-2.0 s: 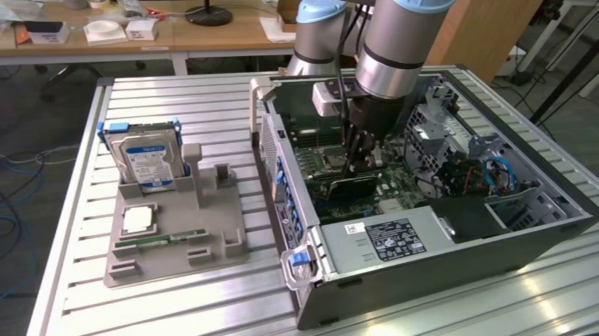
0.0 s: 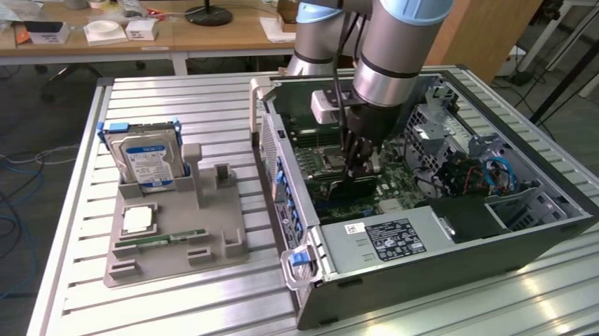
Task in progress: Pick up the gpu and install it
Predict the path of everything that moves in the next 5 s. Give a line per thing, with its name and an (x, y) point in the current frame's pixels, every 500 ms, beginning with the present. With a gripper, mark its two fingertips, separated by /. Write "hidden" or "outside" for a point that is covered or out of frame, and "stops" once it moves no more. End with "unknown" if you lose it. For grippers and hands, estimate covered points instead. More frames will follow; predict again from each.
gripper: (344, 178)/(344, 178) (344, 179)/(344, 179) (345, 175)/(345, 176) (343, 175)/(343, 175) (339, 175)/(339, 175) (331, 176)/(332, 176) (324, 177)/(324, 177) (319, 176)/(319, 176) (316, 174)/(316, 174) (310, 174)/(310, 174) (305, 174)/(305, 175)

